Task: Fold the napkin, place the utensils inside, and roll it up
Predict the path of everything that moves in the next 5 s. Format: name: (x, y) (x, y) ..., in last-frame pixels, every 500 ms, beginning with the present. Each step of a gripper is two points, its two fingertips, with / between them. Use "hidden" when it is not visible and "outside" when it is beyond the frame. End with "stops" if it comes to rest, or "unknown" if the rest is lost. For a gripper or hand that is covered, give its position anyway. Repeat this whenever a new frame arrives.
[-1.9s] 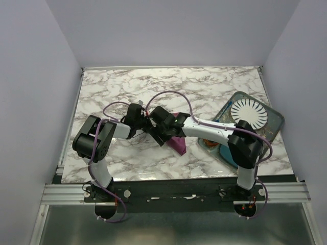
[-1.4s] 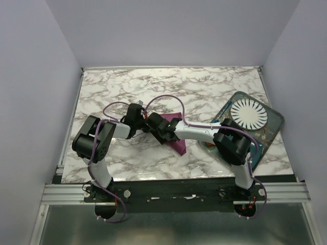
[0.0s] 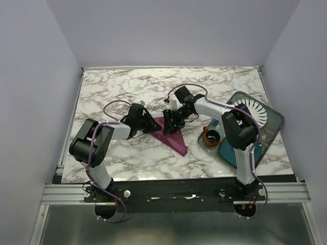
robot's left gripper: (159, 128)/(160, 127) (160, 127)/(161, 126) (159, 127)/(161, 126) (153, 118)/(156, 116) (160, 122)/(161, 120) (160, 125)/(161, 124) (160, 125)/(161, 124) (158, 126)/(160, 124) (156, 117)/(159, 115) (161, 120)/(164, 118) (167, 119)/(169, 117)
robot's right gripper: (164, 134)/(170, 134) (160, 143)/(169, 135) (163, 140)/(167, 135) (164, 136)/(167, 135) (164, 136)/(165, 137) (164, 132)/(172, 131) (161, 140)/(171, 133) (164, 138)/(167, 136) (167, 134)/(169, 135) stops

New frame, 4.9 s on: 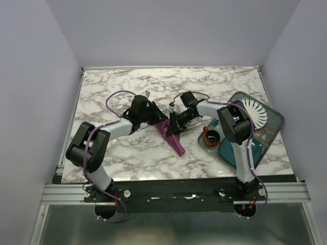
robot's left gripper: (165, 119)/(167, 117) (170, 118)/(172, 117) (169, 118)/(171, 117) (163, 116)/(164, 115) (164, 125)/(165, 124) (165, 125)/(165, 124) (164, 125)/(165, 123) (156, 111)/(159, 109) (161, 120)/(164, 118) (160, 124)/(163, 122) (160, 124)/(163, 122)
robot's right gripper: (167, 136)/(168, 137) (169, 135)/(172, 136) (170, 135)/(173, 135) (168, 136)/(171, 136) (167, 136)/(173, 135) (162, 139)/(173, 131) (167, 138)/(172, 133) (167, 135)/(170, 133) (167, 135)/(169, 135) (165, 136)/(174, 132) (167, 139)/(176, 132)

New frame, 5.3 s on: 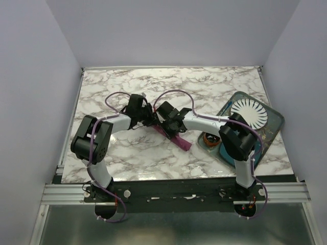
robot's left gripper: (159, 121)/(162, 119) (158, 112)/(161, 110) (158, 122)/(161, 120) (159, 122)/(161, 120) (159, 122)/(161, 120) (154, 108)/(157, 106) (162, 115)/(165, 113) (162, 122)/(164, 121) (162, 122)/(164, 120) (159, 120)/(162, 118) (158, 110)/(161, 108)
robot's right gripper: (169, 137)/(171, 135) (167, 135)/(169, 135) (167, 136)/(172, 136) (162, 140)/(171, 132) (166, 137)/(170, 133) (166, 135)/(169, 134) (166, 136)/(168, 136) (167, 134)/(174, 133) (163, 142)/(173, 134) (167, 139)/(171, 137) (167, 138)/(169, 138)

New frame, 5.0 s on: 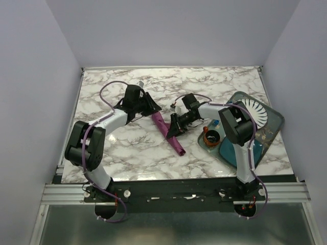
robot's left gripper: (158, 110)/(161, 108) (163, 122)/(165, 120) (163, 122)/(165, 120) (162, 121)/(164, 120) (152, 105)/(155, 103) (160, 117)/(163, 115) (159, 123)/(162, 121) (160, 121)/(163, 119) (158, 120)/(161, 118) (155, 117)/(158, 115) (151, 126)/(160, 121)
robot's right gripper: (167, 138)/(169, 138) (168, 136)/(173, 137) (161, 140)/(172, 134) (165, 138)/(170, 135) (168, 133)/(168, 133) (166, 135)/(167, 135) (167, 132)/(173, 130) (164, 138)/(172, 129) (166, 136)/(170, 133) stops

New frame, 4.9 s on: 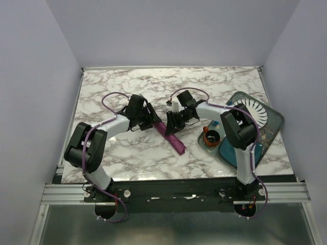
robot's right gripper: (165, 135)/(168, 135) (165, 135)/(168, 135) (164, 135)/(172, 132) (161, 135)/(172, 128) (160, 137)/(169, 131) (162, 135)/(167, 133) (164, 134)/(166, 133) (163, 136)/(165, 135) (163, 135)/(168, 134) (157, 142)/(168, 133) (159, 141)/(169, 133)

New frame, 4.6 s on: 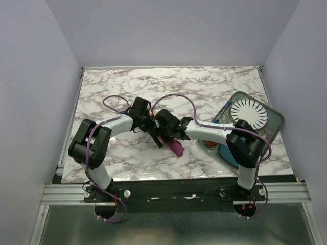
robot's left gripper: (153, 128)/(157, 125) (153, 128)/(157, 126) (147, 129)/(156, 123) (150, 128)/(159, 122) (154, 127)/(160, 124) (154, 127)/(160, 123) (144, 130)/(154, 125) (139, 125)/(149, 119) (140, 132)/(148, 126) (139, 130)/(147, 125) (141, 119)/(150, 113)
robot's right gripper: (158, 143)/(170, 133) (160, 140)/(168, 134) (162, 137)/(165, 135) (163, 135)/(165, 134) (162, 137)/(165, 137) (162, 136)/(170, 133) (163, 136)/(173, 132) (165, 138)/(176, 133) (165, 144)/(177, 137) (165, 141)/(178, 134) (185, 122)/(201, 116)

